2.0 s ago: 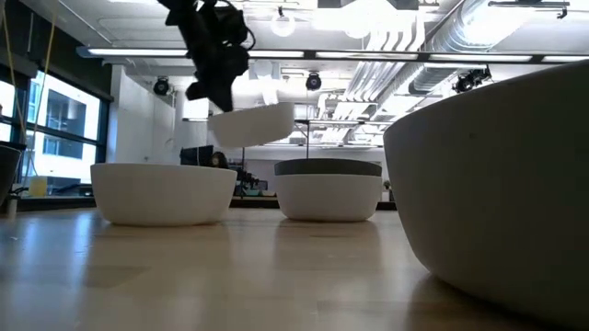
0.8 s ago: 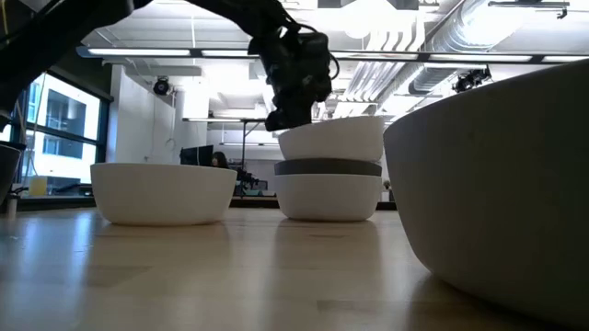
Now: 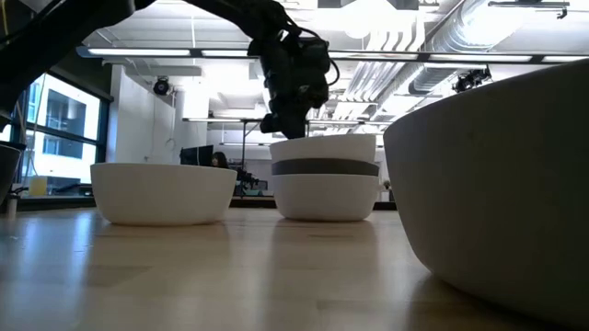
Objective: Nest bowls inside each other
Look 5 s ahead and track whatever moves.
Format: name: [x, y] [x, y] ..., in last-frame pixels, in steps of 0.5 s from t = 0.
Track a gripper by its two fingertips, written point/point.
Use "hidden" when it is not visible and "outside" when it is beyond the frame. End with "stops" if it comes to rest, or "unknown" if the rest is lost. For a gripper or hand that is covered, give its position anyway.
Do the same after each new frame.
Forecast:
white bowl: [324, 159] [321, 163] [320, 172] stops
robot's left gripper: [301, 147]/[301, 147] [300, 172]/[300, 172] [309, 147]/[312, 143] [257, 136]/[257, 125] [202, 120]/[194, 110] [183, 167]/[174, 163] [190, 176]/[182, 173] [194, 174]/[190, 172] [196, 175]/[192, 173] [194, 192]/[190, 190] [193, 186]/[189, 184]

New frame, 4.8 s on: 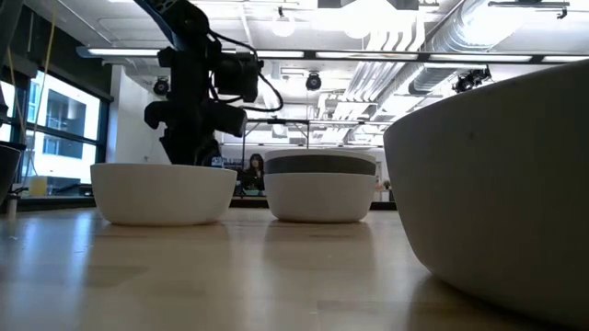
white bowl: [164, 194] [164, 194] [182, 162] [213, 138] [265, 128] [317, 118] [315, 132] [313, 147] [311, 158] stops
robot's left gripper: [193, 191]/[188, 190] [193, 182]/[190, 180] [187, 171]/[187, 171] [229, 115]/[229, 115] [273, 102]/[273, 102] [310, 124]/[310, 124] [313, 146]/[313, 146] [309, 157]/[309, 157] [306, 163]/[306, 163] [309, 157]/[310, 151] [289, 84]/[288, 71]

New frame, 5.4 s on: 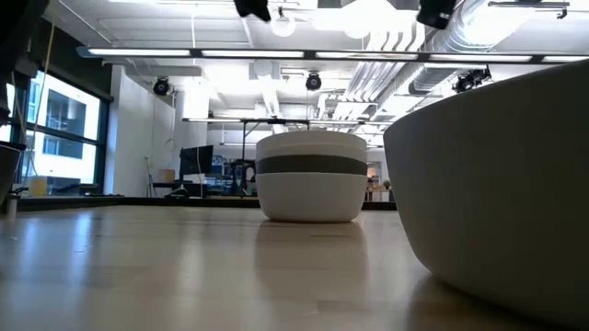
robot's left gripper: [267, 19]/[262, 1] outside outside stops
robot's right gripper: [418, 22]/[415, 34] [504, 104]/[504, 113] [538, 168]/[536, 173] [505, 169]/[505, 171] [516, 168]/[514, 170] [535, 165]/[534, 168] [531, 168]/[530, 169] [553, 196]/[552, 196] [538, 201]/[536, 202] [543, 206]/[542, 206] [545, 206]/[545, 206]

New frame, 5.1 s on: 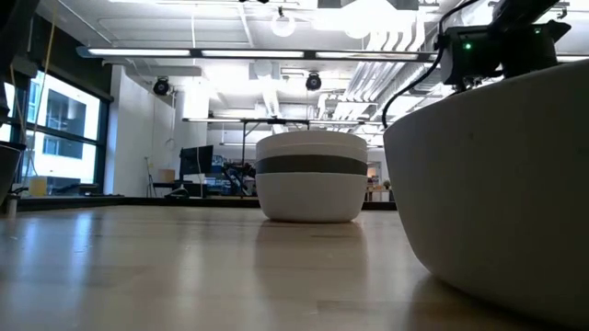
white bowl: hidden hidden [505, 91] [437, 67] [357, 82] [332, 99] [319, 122] [311, 136] [315, 142] stops
robot's left gripper: outside outside [263, 4]/outside [257, 22]/[254, 9] [248, 31]/[251, 21] [191, 48]/[194, 42] [170, 52]/[174, 47] [172, 52]/[176, 44] [171, 52]/[176, 44] [174, 50]/[177, 42] [177, 48]/[180, 39]
robot's right gripper: [545, 204]/[545, 204] [551, 188]/[551, 188] [510, 130]/[510, 130] [447, 88]/[447, 88] [375, 104]/[375, 104] [350, 118]/[350, 118] [338, 140]/[338, 140] [331, 153]/[331, 153] [339, 160]/[339, 160] [337, 158]/[337, 158] [340, 171]/[340, 171]

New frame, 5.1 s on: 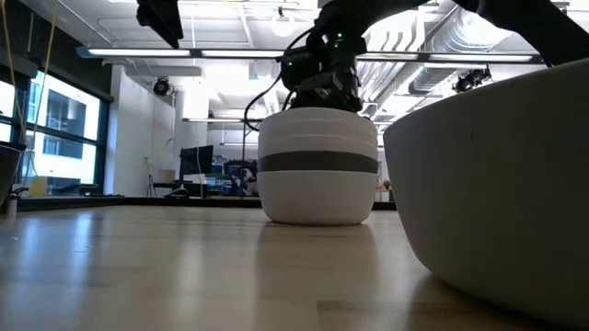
white bowl: [318, 166] [313, 168] [308, 169] stops
white bowl: [318, 152] [313, 154] [308, 156] stops
white bowl: [318, 141] [313, 143] [308, 146] stops
white bowl: [318, 197] [313, 197] [308, 197] stops
dark gray bowl: [318, 179] [313, 179] [308, 179] stops
robot's left gripper: [177, 48]/[180, 39] [181, 47]/[185, 38] [173, 49]/[175, 39] [134, 85]/[130, 72] [121, 64]/[107, 43] [89, 61]/[61, 32] [42, 140]/[0, 122] [35, 140]/outside [36, 134]/outside [18, 173]/outside outside
robot's right gripper: [339, 172]/[339, 172] [326, 152]/[329, 155] [336, 143]/[345, 152] [313, 79]/[314, 93] [324, 28]/[318, 46] outside/[322, 16] outside outside outside outside outside

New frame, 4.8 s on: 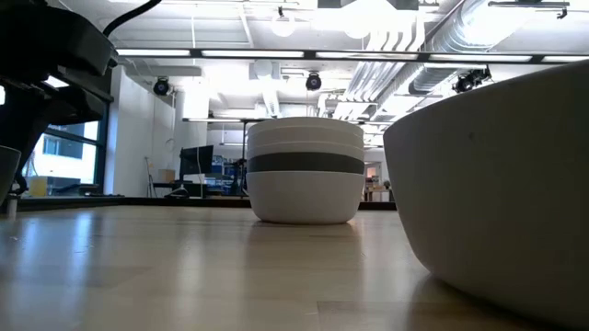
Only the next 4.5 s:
white bowl: [306, 169] [306, 169] [306, 169] [306, 169] [306, 169] [306, 169] [306, 169] [306, 169] [301, 168] [294, 167]
white bowl: [306, 157] [306, 157] [306, 157] [306, 157] [306, 157] [306, 157] [306, 157] [306, 157] [301, 156] [294, 154]
white bowl: [306, 147] [306, 147] [306, 147] [306, 147] [306, 147] [306, 147] [306, 147] [306, 147] [301, 145] [294, 143]
dark gray bowl: [6, 175] [6, 173] [58, 101] [160, 50] [236, 61] [281, 91] [294, 104] [299, 113] [299, 124] [294, 132]
white bowl: [306, 197] [306, 197] [306, 197] [306, 197] [306, 197] [306, 197] [306, 197] [306, 197] [300, 196] [293, 196]
dark gray bowl: [306, 179] [306, 179] [306, 179] [306, 179] [306, 179] [306, 179] [306, 179] [306, 179] [300, 179] [293, 178]
robot's left gripper: [6, 176]/outside outside [98, 113]/[98, 113] [197, 71]/[197, 71] [252, 73]/[252, 73] [291, 104]/[291, 104] [303, 114]/[303, 114] [306, 129]/[306, 129] [299, 137]/[299, 137] [291, 148]/[291, 148]

